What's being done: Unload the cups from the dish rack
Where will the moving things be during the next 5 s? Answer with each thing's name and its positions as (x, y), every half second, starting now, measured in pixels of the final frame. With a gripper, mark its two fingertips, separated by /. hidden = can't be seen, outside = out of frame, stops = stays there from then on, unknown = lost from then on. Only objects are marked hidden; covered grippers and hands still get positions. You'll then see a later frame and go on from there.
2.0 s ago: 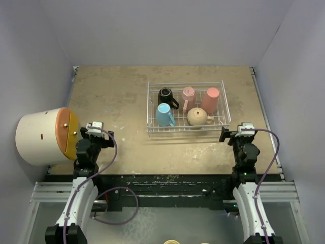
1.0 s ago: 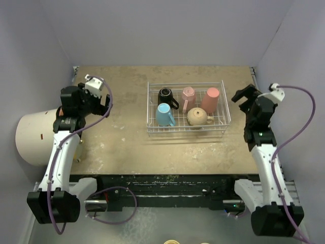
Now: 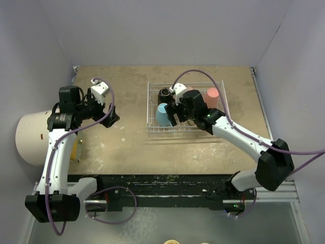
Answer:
light blue mug: (165, 115) (164, 114) (163, 112) (161, 100) (144, 104) (128, 115) (125, 117) (123, 119) (121, 119) stops
robot's left gripper: (106, 107)/(120, 117) (109, 110)/(122, 121) (110, 112)/(123, 125) (116, 111)/(124, 130) (115, 101)/(123, 123) (115, 103)/(122, 122) (115, 110)/(115, 110) (113, 111)/(113, 112) (113, 116)/(113, 116) (112, 111)/(114, 114) (107, 86)/(118, 101)
robot's right gripper: (169, 117)/(182, 108) (166, 119)/(174, 113) (169, 116)/(169, 116) (168, 104)/(169, 104) (151, 111)/(151, 111) (136, 122)/(136, 122) (129, 124)/(130, 126) (153, 101)/(161, 103) (167, 102)/(180, 100) (169, 103)/(181, 98) (167, 105)/(177, 101)

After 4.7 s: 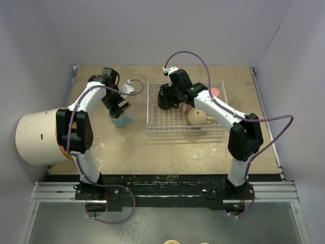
black mug: (167, 99) (166, 98) (166, 98) (158, 100) (144, 103) (133, 107) (127, 109) (120, 103) (109, 90) (113, 94) (114, 95)
robot's left gripper: (109, 105)/(118, 117) (100, 72)/(115, 88) (110, 102)/(122, 117) (117, 110)/(127, 126) (120, 99)/(128, 120) (121, 94)/(127, 114) (124, 99)/(125, 101) (116, 88)/(118, 90) (105, 86)/(106, 88) (108, 91)/(109, 92) (111, 93)/(112, 94)
robot's right gripper: (167, 102)/(179, 97) (168, 105)/(175, 101) (171, 102)/(171, 102) (167, 102)/(169, 102) (150, 105)/(151, 105) (141, 115)/(141, 115) (132, 121)/(133, 122) (158, 94)/(165, 96) (173, 100)/(187, 101) (179, 101)/(194, 100) (181, 103)/(196, 101)

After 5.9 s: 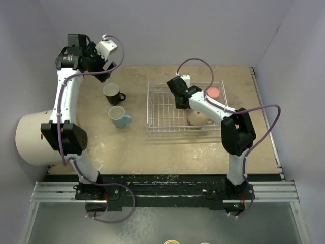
light blue mug: (119, 117) (119, 117) (119, 117) (119, 117) (119, 117) (119, 117) (119, 117) (119, 117) (118, 114) (117, 111) (117, 111)
pale pink faceted mug: (188, 101) (176, 100) (150, 100) (134, 110) (125, 113) (123, 115) (123, 121) (129, 134) (131, 130) stops
round beige mug: (199, 117) (199, 117) (199, 117) (199, 117) (199, 117) (199, 117) (199, 117) (199, 117) (199, 116) (197, 114) (197, 111)
robot's left gripper: (96, 63)/(110, 76) (109, 92)/(118, 108) (114, 92)/(120, 113) (118, 94)/(122, 114) (119, 102)/(120, 109) (121, 106)/(122, 108) (124, 118)/(124, 120) (126, 127)/(126, 128) (127, 122)/(128, 125) (128, 105)/(133, 120) (129, 103)/(133, 119)
robot's right gripper: (183, 105)/(186, 105) (180, 102)/(181, 102) (152, 111)/(153, 111) (135, 119)/(135, 120) (128, 123)/(128, 124) (133, 123)/(134, 128) (174, 103)/(185, 106) (200, 109)/(214, 112) (203, 118)/(217, 117) (201, 118)/(214, 117) (192, 117)/(203, 114)

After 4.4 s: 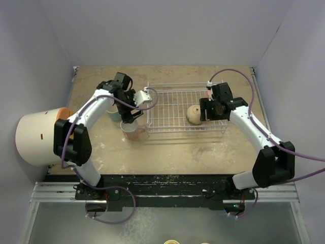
round beige mug: (198, 114) (197, 111) (196, 110) (196, 110) (196, 111) (195, 111) (193, 112) (192, 111) (192, 109) (174, 88) (151, 93)
robot's left gripper: (128, 108)/(132, 122) (128, 103)/(133, 119) (127, 103)/(132, 120) (126, 103)/(131, 120) (126, 102)/(131, 120) (124, 101)/(130, 119) (124, 101)/(130, 119) (125, 101)/(130, 119) (123, 101)/(129, 120) (123, 97)/(128, 119) (127, 86)/(132, 108)
robot's right gripper: (201, 119)/(214, 118) (196, 117)/(206, 116) (198, 104)/(210, 104) (193, 113)/(204, 114) (200, 103)/(212, 104) (195, 112)/(205, 114) (190, 121)/(200, 121) (190, 123)/(197, 122) (193, 120)/(195, 120) (175, 100)/(177, 101) (150, 106)/(151, 107)

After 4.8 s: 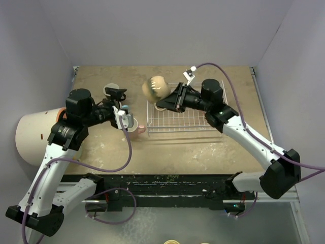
round beige mug: (156, 90) (139, 98) (131, 102) (125, 122) (115, 142) (113, 148) (113, 144) stops
robot's left gripper: (127, 90)/(131, 112) (124, 82)/(130, 102) (123, 86)/(127, 96) (129, 100)/(130, 101) (114, 129)/(114, 131) (114, 137)/(114, 138) (112, 133)/(112, 134) (112, 122)/(111, 140) (109, 108)/(113, 127) (111, 104)/(118, 124) (112, 102)/(119, 121)
robot's right gripper: (157, 103)/(158, 104) (138, 113)/(139, 114) (130, 117)/(130, 118) (145, 105)/(150, 110) (180, 92)/(196, 95) (195, 94)/(214, 97) (202, 92)/(222, 96) (203, 95)/(222, 99) (202, 96)/(220, 98) (206, 95)/(222, 96) (206, 96)/(219, 96)

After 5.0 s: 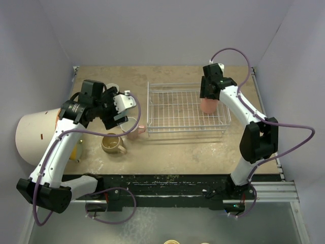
salmon pink tumbler: (210, 100) (190, 83) (162, 92) (145, 101) (138, 106) (131, 103) (128, 97) (131, 102) (133, 106) stops
robot's left gripper: (112, 102)/(119, 121) (116, 97)/(123, 117) (122, 81)/(127, 104) (126, 86)/(130, 107) (127, 97)/(128, 103) (124, 92)/(125, 93) (123, 90)/(123, 91) (128, 97)/(129, 97) (130, 99)/(130, 99) (131, 96)/(132, 105) (127, 76)/(132, 93)
robot's right gripper: (206, 96)/(219, 96) (195, 76)/(207, 77) (171, 86)/(176, 90) (157, 95)/(158, 98) (148, 100)/(149, 105) (164, 92)/(172, 97) (185, 94)/(198, 98) (186, 97)/(200, 101) (186, 97)/(200, 101) (186, 98)/(199, 102) (191, 94)/(206, 98)

